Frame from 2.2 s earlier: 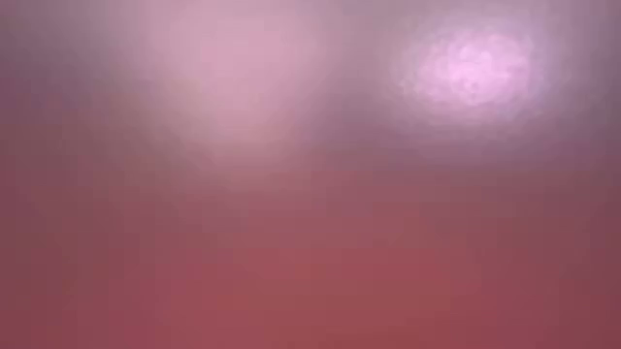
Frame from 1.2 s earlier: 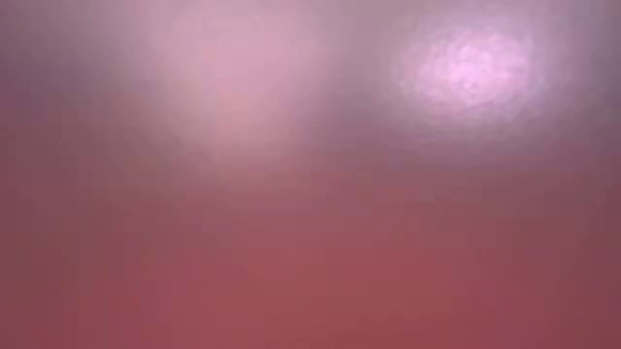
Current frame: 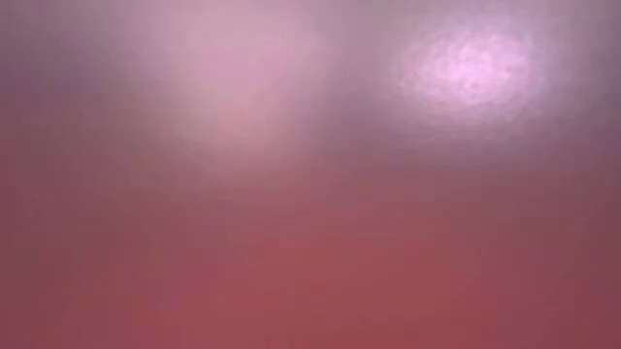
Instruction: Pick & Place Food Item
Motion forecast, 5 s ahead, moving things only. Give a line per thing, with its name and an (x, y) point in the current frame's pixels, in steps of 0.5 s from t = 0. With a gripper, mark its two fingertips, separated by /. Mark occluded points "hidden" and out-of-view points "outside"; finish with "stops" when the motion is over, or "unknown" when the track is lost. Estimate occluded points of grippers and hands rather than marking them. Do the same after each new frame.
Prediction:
robot's left gripper: (181, 108)/(181, 97) (161, 9)/outside outside outside outside outside stops
robot's right gripper: (519, 63)/(492, 90) (519, 63)/(492, 90) (516, 11)/(489, 48) outside/(489, 20) outside outside outside outside outside outside outside

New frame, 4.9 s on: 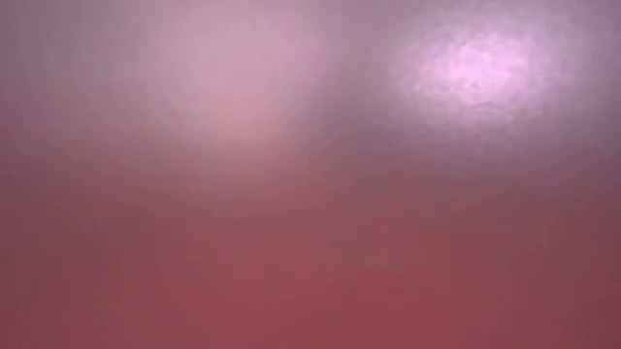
robot's right gripper: outside outside outside outside outside outside outside outside outside (427, 74)/(437, 81) (383, 121)/(390, 124)

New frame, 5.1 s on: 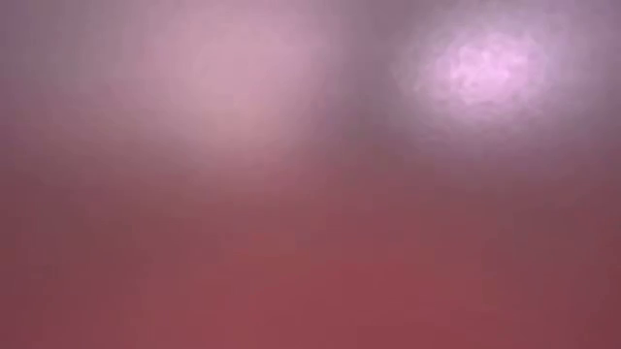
robot's right gripper: (391, 137)/(398, 139) (408, 180)/(414, 181) (414, 186)/(420, 187) (410, 187)/(420, 188) (400, 156)/(409, 159) (393, 78)/(400, 89) (396, 140)/(412, 144) (394, 144)/(413, 149) (404, 162)/(423, 166) (405, 163)/(418, 165) (419, 154)/(426, 155)

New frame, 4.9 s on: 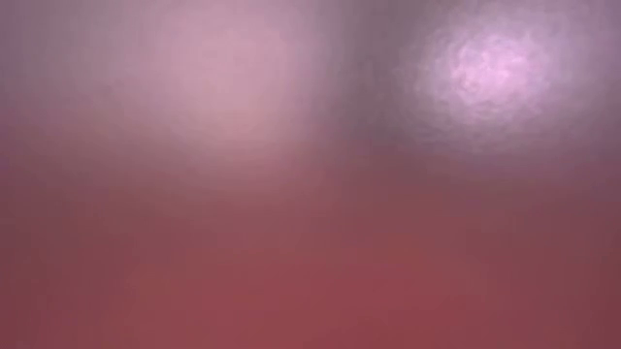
robot's left gripper: outside outside outside outside outside outside outside outside outside (208, 62)/(211, 58) (213, 132)/(228, 127)
robot's right gripper: (421, 161)/(429, 162) (395, 97)/(402, 99) (413, 136)/(420, 137) (404, 165)/(411, 166) (407, 168)/(414, 169) (405, 177)/(412, 178) (405, 177)/(414, 178) (388, 127)/(397, 131) (335, 54)/(342, 65) (359, 32)/(366, 43) (369, 24)/(377, 34)

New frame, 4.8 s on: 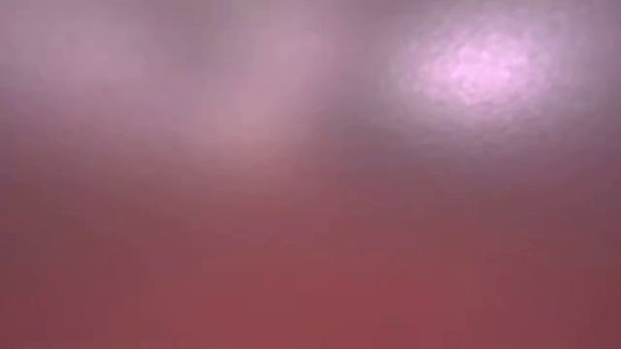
robot's left gripper: (206, 112)/(215, 106) (212, 154)/(229, 151) (210, 169)/(227, 167) (209, 177)/(227, 175) (211, 177)/(226, 175) (212, 177)/(227, 175) (203, 191)/(218, 189) (212, 190)/(228, 187) (215, 189)/(228, 187) (217, 187)/(228, 185) (248, 140)/(257, 134)
robot's right gripper: (365, 29)/(373, 39) (370, 23)/(378, 32) (370, 22)/(378, 32) (370, 22)/(378, 32) (370, 21)/(378, 31) (370, 16)/(378, 27) (377, 5)/(385, 16) (381, 6)/(388, 17) stops

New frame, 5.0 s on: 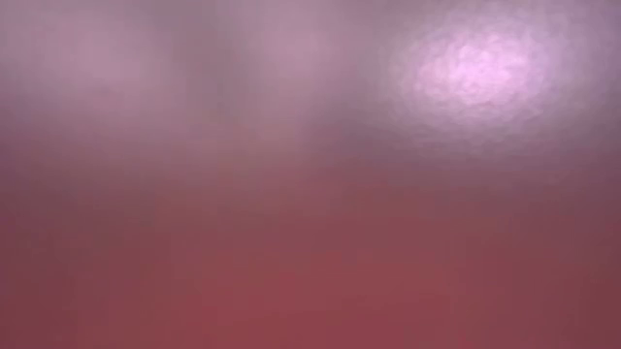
robot's left gripper: (248, 140)/(257, 134) (308, 101)/(315, 94) (335, 146)/(342, 142) (338, 159)/(341, 157) (331, 110)/(336, 107) (273, 63)/(276, 50) (213, 13)/outside (205, 14)/outside (203, 16)/outside (203, 16)/outside (204, 12)/outside
robot's right gripper: (382, 9)/(389, 19) (403, 31)/(411, 38) (424, 20)/(432, 27) (433, 16)/(441, 23) (431, 17)/(440, 24) outside/(426, 7) (389, 84)/(379, 92) (339, 154)/(327, 156) (343, 204)/(331, 205) (340, 215)/(328, 215) (333, 222)/(321, 222)

